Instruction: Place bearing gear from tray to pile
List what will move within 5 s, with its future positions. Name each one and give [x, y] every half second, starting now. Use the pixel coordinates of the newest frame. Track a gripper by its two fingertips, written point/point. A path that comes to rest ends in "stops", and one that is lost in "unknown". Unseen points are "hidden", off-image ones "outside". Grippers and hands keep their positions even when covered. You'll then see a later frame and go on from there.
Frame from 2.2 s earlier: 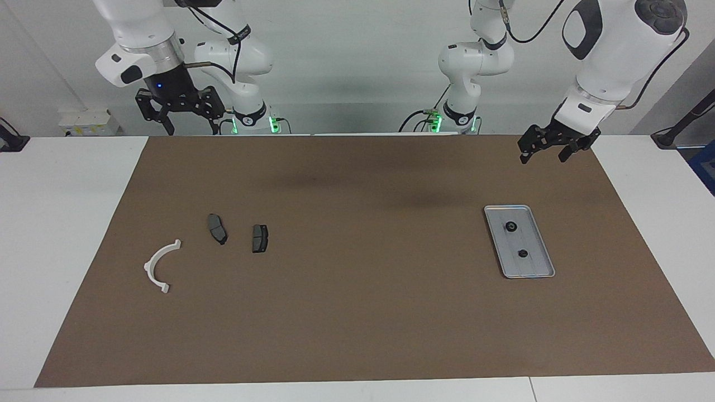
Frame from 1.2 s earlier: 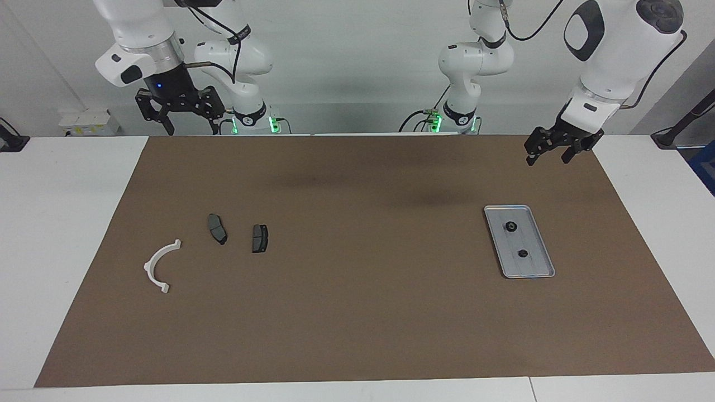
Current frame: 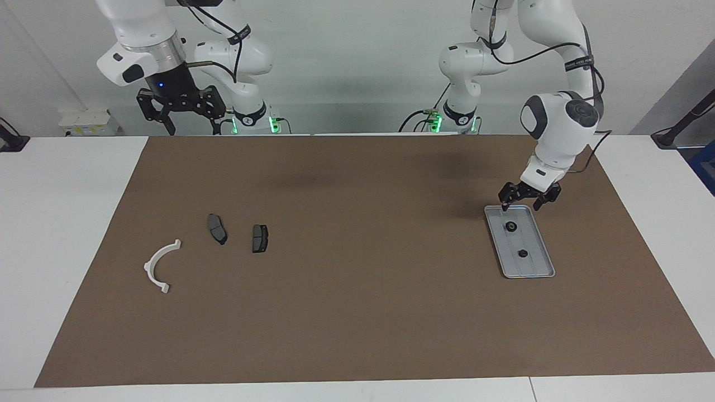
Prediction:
larger black bearing gear: [511, 226] [511, 226] [511, 226] [511, 226] [511, 226] [501, 224] [442, 221] [387, 225] [387, 231] stops
robot's left gripper: [506, 210]/[535, 209] [502, 217]/[530, 216] [501, 219]/[529, 218] [500, 221]/[528, 220] [502, 226]/[522, 225] [509, 227]/[519, 226] [436, 219]/[448, 217] [379, 230]/[389, 228] [379, 233]/[396, 228] [449, 222]/[481, 218] [518, 236]/[550, 235]
robot's right gripper: [174, 132]/[216, 131] [174, 132]/[215, 131] [173, 132]/[214, 131] [172, 133]/[213, 131] [170, 134]/[211, 132] [166, 134]/[208, 132] [168, 133]/[210, 132] [168, 135]/[210, 133] [191, 153]/[229, 152] [245, 192]/[279, 193] [312, 215]/[341, 220]

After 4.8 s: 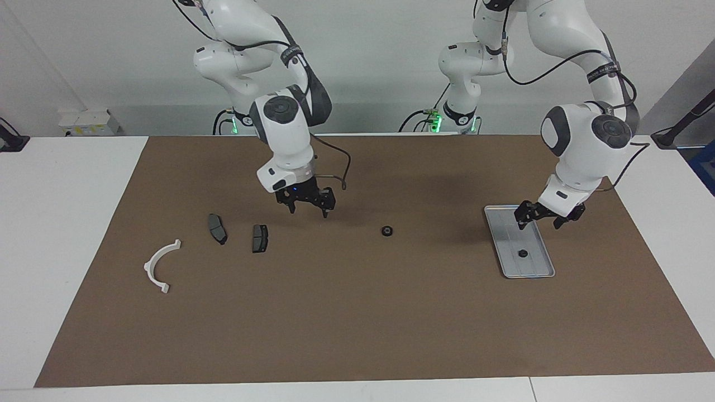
larger black bearing gear: [387, 231] [387, 231] [387, 231] [387, 231] [387, 231] [387, 231] [387, 231] [336, 244] [249, 267] [227, 278] [217, 288]
smaller black bearing gear: [523, 254] [523, 254] [523, 254] [523, 254] [523, 254] [530, 239] [474, 225] [476, 225] [421, 222] [399, 227] [384, 236]
robot's left gripper: [521, 226]/[554, 225] [509, 243]/[537, 242] [517, 247]/[545, 247] [515, 252]/[539, 252] [521, 254]/[529, 254] [526, 242]/[534, 242] [473, 226]/[481, 226] [477, 227]/[485, 226] [419, 224]/[426, 222] [382, 235]/[390, 233] [379, 238]/[386, 236]
robot's right gripper: [291, 211]/[321, 215] [343, 213]/[372, 220] [366, 220]/[394, 228] [369, 220]/[396, 228] [372, 223]/[395, 229] [374, 233]/[388, 238] [376, 234]/[387, 237] [339, 244]/[351, 247] [239, 270]/[252, 269] [209, 293]/[223, 291] [208, 291]/[233, 288]

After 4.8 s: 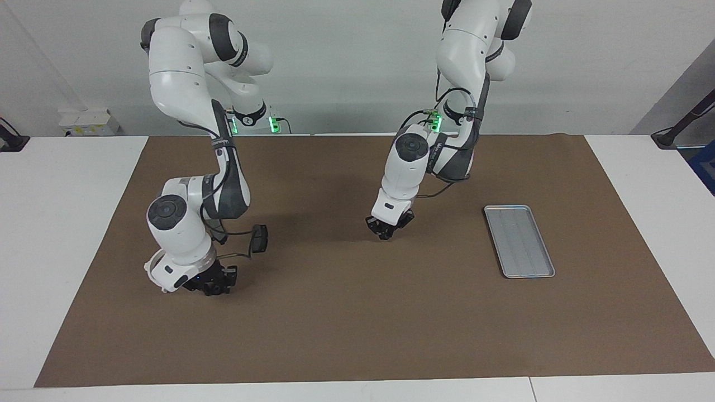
smaller black bearing gear: [384, 236] [384, 236] [384, 236] [384, 236] [384, 236] [384, 236] [384, 236] [375, 238] [310, 251] [256, 272] [249, 281]
robot's left gripper: [381, 239]/[388, 237] [379, 238]/[386, 236] [379, 238]/[392, 235] [463, 219]/[493, 210] [568, 171]/[604, 165] [551, 149]/[589, 146] [551, 153]/[588, 149] [531, 153]/[569, 153] [522, 154]/[561, 155] [521, 159]/[559, 159] [519, 160]/[557, 160]
robot's right gripper: [209, 293]/[225, 291] [214, 275]/[249, 269] [252, 247]/[287, 245] [286, 234]/[319, 239] [353, 222]/[381, 233] [367, 226]/[393, 239] [374, 231]/[393, 240] [380, 235]/[386, 238] [296, 250]/[304, 252] [240, 280]/[249, 280] [246, 283]/[254, 283]

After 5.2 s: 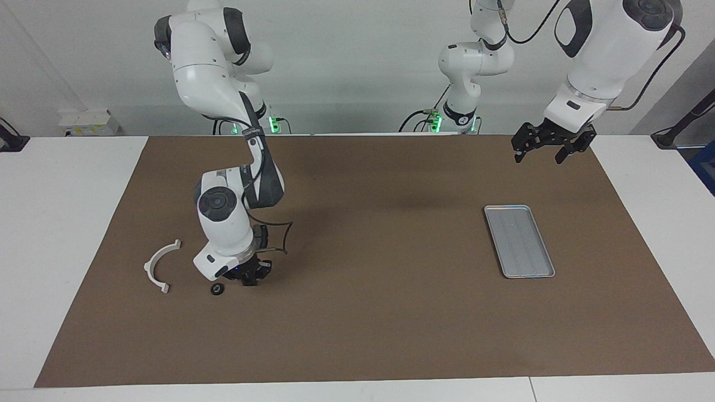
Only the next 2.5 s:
robot's right gripper: [245, 283]/[255, 283] [229, 278]/[262, 277] [223, 271]/[258, 271] [209, 247]/[246, 248] [199, 182]/[239, 180] [188, 134]/[229, 130]

